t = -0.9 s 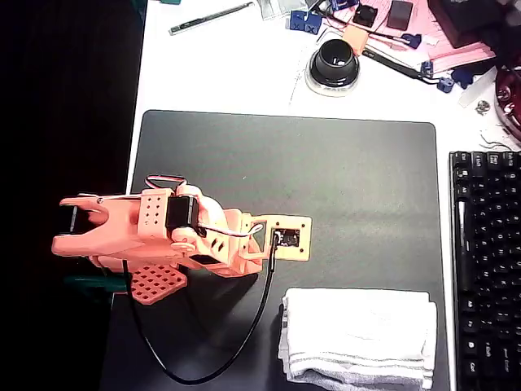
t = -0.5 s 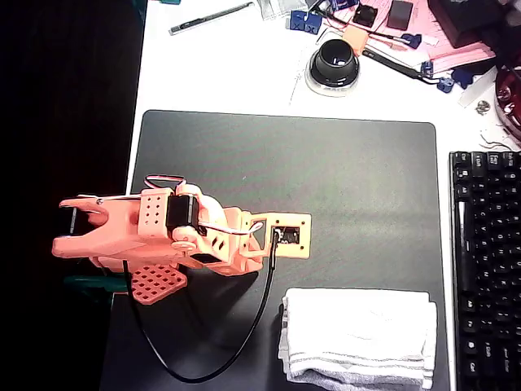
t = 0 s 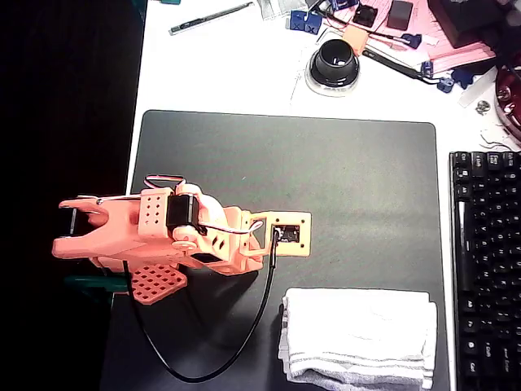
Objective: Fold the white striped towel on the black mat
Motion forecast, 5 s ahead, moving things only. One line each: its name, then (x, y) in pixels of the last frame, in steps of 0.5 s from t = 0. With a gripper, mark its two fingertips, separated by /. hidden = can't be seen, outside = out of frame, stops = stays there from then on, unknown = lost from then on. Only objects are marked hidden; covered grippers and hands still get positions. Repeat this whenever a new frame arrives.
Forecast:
white striped towel: (358, 340) (358, 340) (358, 340) (358, 340) (358, 340) (358, 340) (358, 340) (359, 323) (360, 300) (360, 281) (360, 281)
orange robot gripper: (244, 254)/(244, 248) (244, 254)/(244, 248) (266, 266)/(269, 256) (288, 279)/(294, 265) (310, 299)/(318, 280) (328, 350)/(343, 320) (342, 373)/(353, 354) (353, 308)/(359, 296) (353, 239)/(356, 228) (332, 214)/(336, 199) (292, 253)/(297, 237)

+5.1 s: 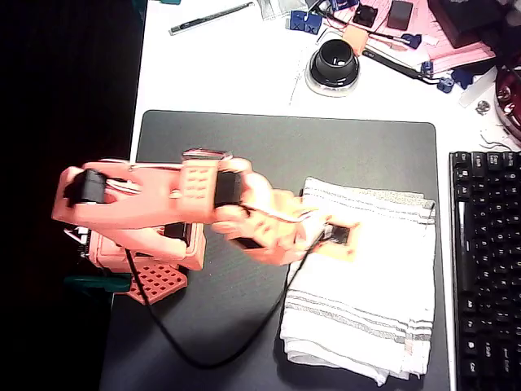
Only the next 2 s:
orange robot gripper: (281, 255)/(286, 239) (252, 262)/(253, 251) (246, 261)/(247, 252) stops

